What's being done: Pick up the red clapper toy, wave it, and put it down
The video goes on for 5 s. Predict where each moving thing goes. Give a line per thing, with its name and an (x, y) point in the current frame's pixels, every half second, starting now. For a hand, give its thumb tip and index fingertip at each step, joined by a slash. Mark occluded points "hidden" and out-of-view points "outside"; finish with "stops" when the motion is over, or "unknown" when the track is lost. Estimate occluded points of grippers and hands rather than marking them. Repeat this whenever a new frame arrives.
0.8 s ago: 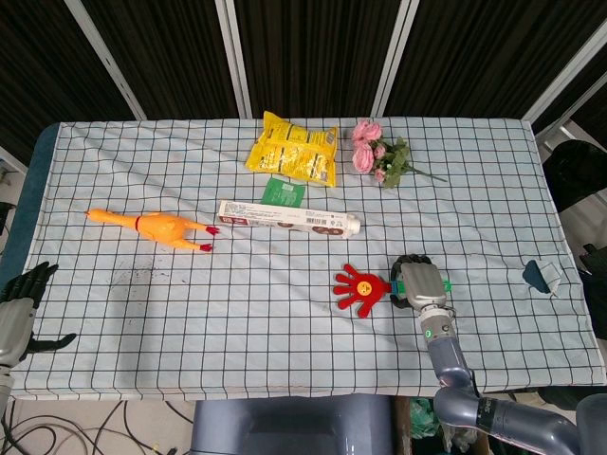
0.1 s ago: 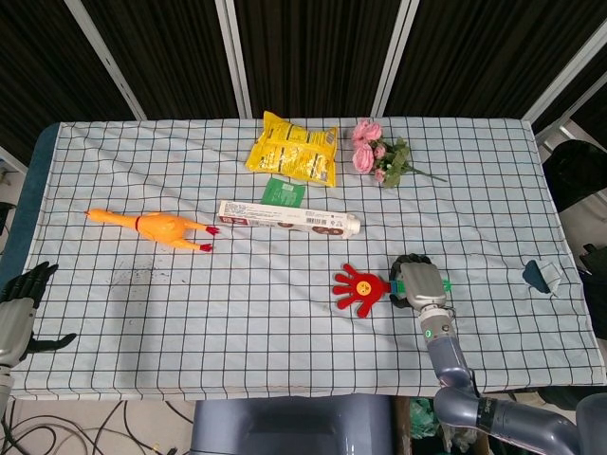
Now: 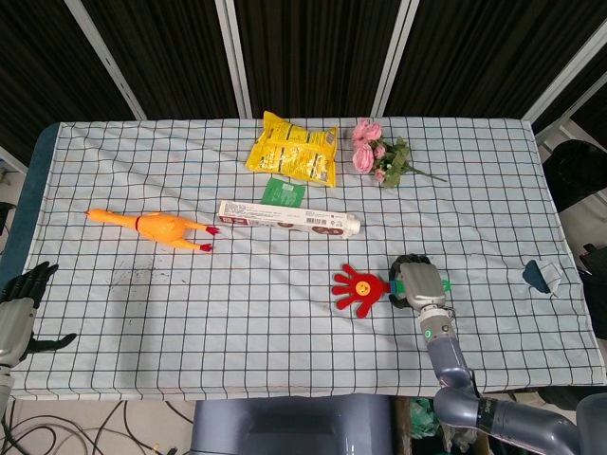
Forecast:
red hand-shaped clapper toy: (380, 289) (372, 286) (365, 284) (344, 276) (330, 271) (354, 286) (351, 237) (355, 248) (361, 263) (381, 222) (376, 263)
right robot hand: (394, 293)/(392, 280) (385, 291)/(384, 279) (376, 289)/(377, 277) (357, 287)/(361, 274) (345, 284)/(348, 271) (366, 292)/(367, 280) (361, 255)/(367, 243) (366, 265)/(371, 252) (374, 273)/(377, 261) (384, 247)/(392, 233) (385, 276)/(388, 263)

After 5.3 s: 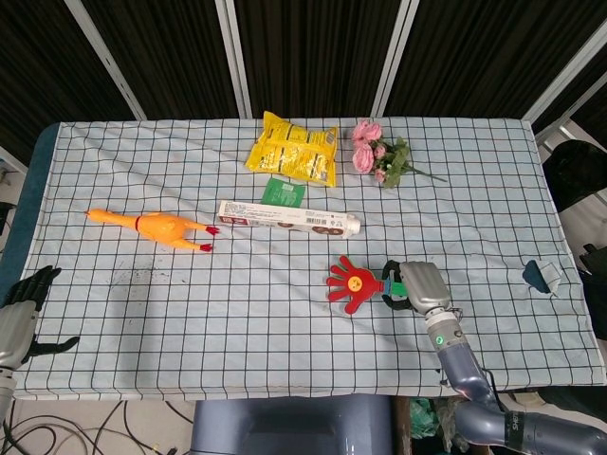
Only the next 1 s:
right robot hand: (385, 293)/(385, 281) (390, 289)/(390, 275) (400, 301)/(399, 246)

